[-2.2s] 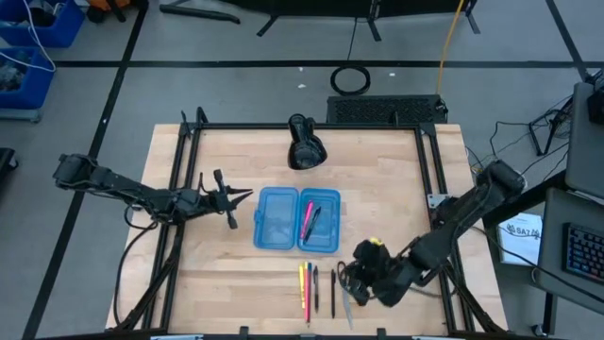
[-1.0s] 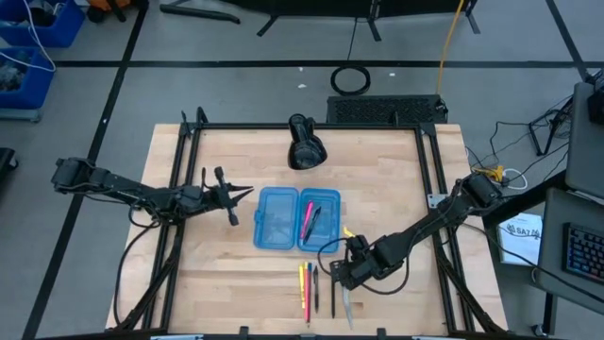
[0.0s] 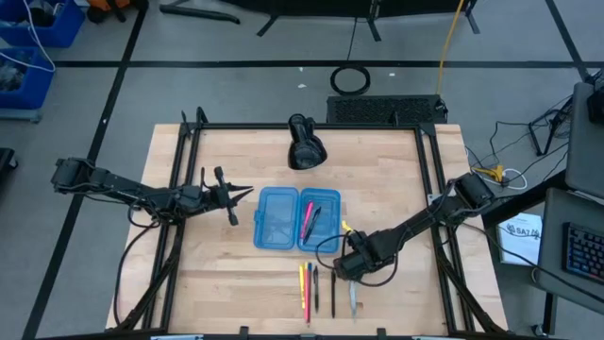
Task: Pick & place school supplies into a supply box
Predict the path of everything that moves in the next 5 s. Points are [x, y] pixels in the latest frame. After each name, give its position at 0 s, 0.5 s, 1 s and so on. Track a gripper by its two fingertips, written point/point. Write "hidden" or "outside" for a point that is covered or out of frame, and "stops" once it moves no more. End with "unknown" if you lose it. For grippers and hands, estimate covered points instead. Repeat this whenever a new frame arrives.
black-handled scissors: [352, 283] [354, 284] [355, 284] [354, 280] [351, 278] [349, 278] [344, 282] [343, 282] [343, 282] [353, 282] [368, 284]
robot's right gripper: [352, 264]/[362, 262] [356, 262]/[361, 260] [351, 260]/[355, 258] [345, 259]/[347, 258] [345, 260]/[346, 259] [345, 260]/[347, 259] [338, 263]/[345, 260] [336, 262]/[344, 260] [342, 262]/[350, 260] [359, 260]/[368, 258] [381, 260]/[389, 258]

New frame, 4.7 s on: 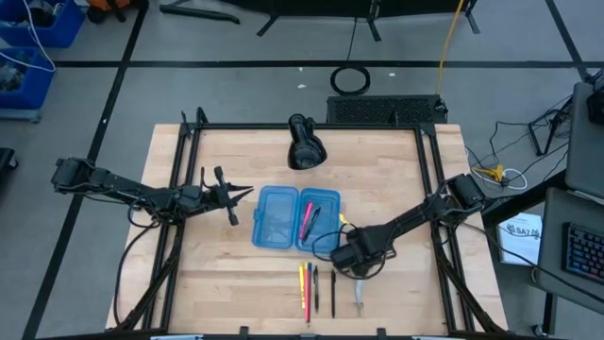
black-handled scissors: [359, 282] [375, 285] [374, 282] [376, 280] [369, 274] [361, 269] [345, 266] [316, 229] [319, 218] [321, 220] [324, 221]
robot's right gripper: [370, 262]/[379, 259] [375, 259]/[382, 257] [373, 258]/[377, 257] [370, 256]/[373, 255] [368, 249]/[369, 249] [360, 246]/[360, 246] [346, 241]/[346, 241] [317, 207]/[318, 206] [321, 196]/[321, 196] [325, 201]/[325, 201] [327, 204]/[327, 204]

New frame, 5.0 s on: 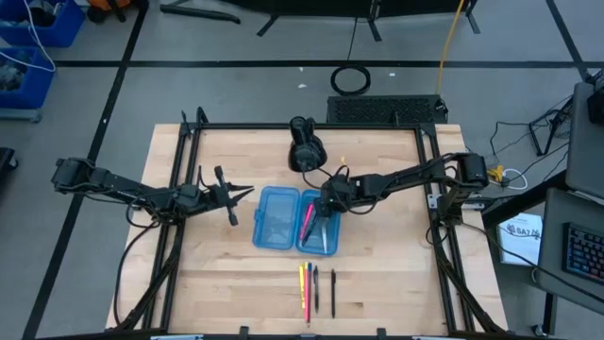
robot's left gripper: [254, 186]/[254, 188] [254, 187]/[255, 189] [255, 189]/[255, 191] [255, 189]/[255, 191] [255, 189]/[255, 191] [255, 189]/[255, 191] [255, 189]/[255, 192] [255, 193]/[256, 195] [255, 196]/[255, 198] [256, 203]/[257, 205] [256, 201]/[257, 203]
robot's right gripper: [327, 204]/[327, 204] [320, 203]/[327, 202] [312, 225]/[317, 220] [318, 273]/[314, 263] [340, 305]/[331, 294] [332, 295]/[326, 287] [334, 245]/[334, 244] [356, 242]/[356, 242] [358, 243]/[358, 243] [360, 252]/[360, 252] [365, 240]/[365, 240]

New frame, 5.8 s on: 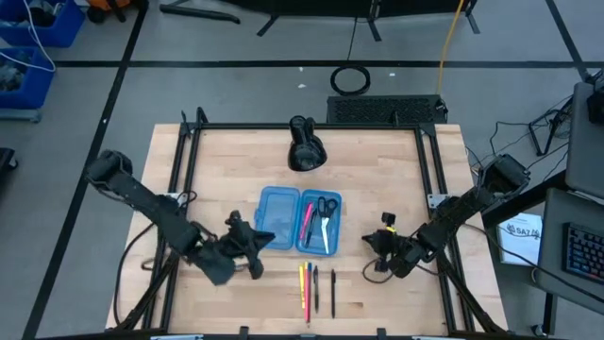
robot's left gripper: [276, 234]/[277, 236] [289, 245]/[290, 247] [289, 244]/[291, 246] [297, 273]/[298, 275] [296, 283]/[297, 284] [302, 273]/[303, 275] [302, 287]/[302, 287] [307, 282]/[310, 285] [296, 268]/[305, 274] [300, 267]/[307, 272] [298, 272]/[305, 276]
robot's right gripper: [360, 238]/[360, 238] [374, 252]/[374, 252] [370, 235]/[370, 235] [370, 224]/[370, 224] stops

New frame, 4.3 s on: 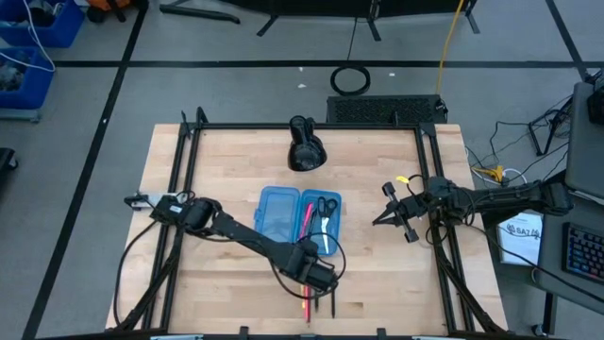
yellow marker: [302, 285] [302, 285] [301, 286] [299, 286] [296, 283] [296, 277] hidden hidden hidden [316, 220] [316, 222]
robot's left gripper: [298, 266]/[305, 271] [298, 271]/[305, 275] [296, 274]/[303, 278] [295, 272]/[301, 276] [301, 272]/[303, 273] [302, 264]/[304, 266] [319, 241]/[321, 244] [341, 201]/[344, 203] [321, 211]/[323, 212] stops

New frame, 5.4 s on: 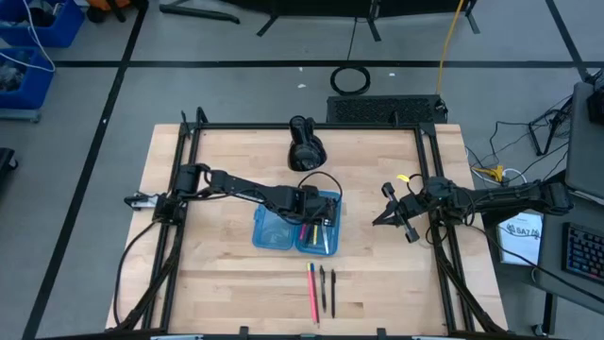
robot's left gripper: [316, 214]/[321, 215] [324, 200]/[331, 203] [306, 256]/[310, 259] [318, 286]/[320, 288] [316, 284]/[318, 287] [310, 287]/[312, 289] [309, 278]/[312, 280] [305, 266]/[307, 269] [313, 269]/[315, 272] [342, 289]/[344, 292] [346, 278]/[347, 280]

